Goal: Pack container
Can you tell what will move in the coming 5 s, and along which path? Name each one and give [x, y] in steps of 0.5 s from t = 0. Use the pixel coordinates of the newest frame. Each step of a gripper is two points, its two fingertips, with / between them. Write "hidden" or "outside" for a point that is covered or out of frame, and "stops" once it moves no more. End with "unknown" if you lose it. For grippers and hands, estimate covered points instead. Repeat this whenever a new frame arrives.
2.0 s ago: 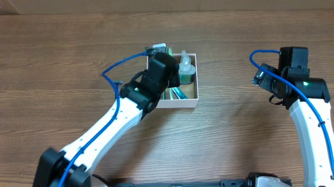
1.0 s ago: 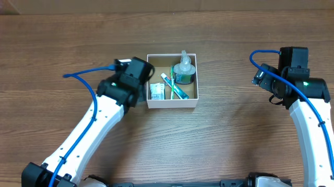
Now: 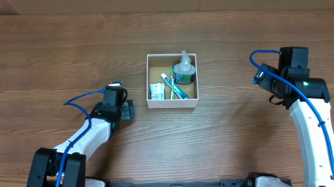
blue disposable razor: [116, 93] hidden hidden hidden [139, 66] hidden hidden [168, 88] stops
robot's left gripper: [109, 103]/[130, 100] [109, 96]/[130, 95] [120, 91]/[122, 91] [120, 75]/[121, 75] [160, 73]/[160, 72] [163, 69]/[173, 67] [113, 61]/[139, 52] [90, 69]/[117, 61] stops
robot's right gripper: [261, 76]/[288, 89] [261, 76]/[288, 89] [261, 76]/[288, 89] [261, 76]/[288, 89] [261, 76]/[288, 89] [261, 76]/[288, 89] [261, 76]/[288, 89] [261, 76]/[288, 89] [261, 76]/[288, 89] [262, 76]/[288, 88] [282, 82]/[312, 98]

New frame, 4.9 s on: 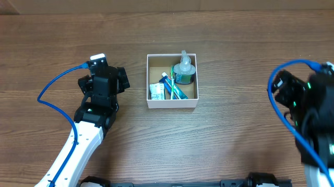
robot's left gripper: [90, 71]/[117, 63] [90, 71]/[117, 63] [90, 71]/[117, 63] [90, 71]/[117, 63] [90, 71]/[117, 63] [90, 71]/[117, 63] [90, 71]/[117, 63] [57, 86]/[90, 73] [18, 143]/[50, 128] [43, 143]/[74, 127] [69, 102]/[101, 101]
robot's right gripper: [280, 75]/[309, 91] [272, 108]/[301, 120] [257, 98]/[282, 98] [236, 104]/[263, 100] [231, 108]/[259, 102] stops

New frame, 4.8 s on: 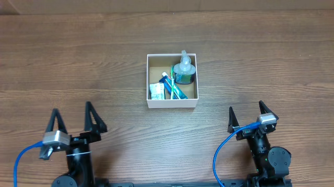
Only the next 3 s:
robot's left gripper: [55, 107]/[85, 101] [79, 103]/[109, 102] [82, 109]/[110, 106] stops

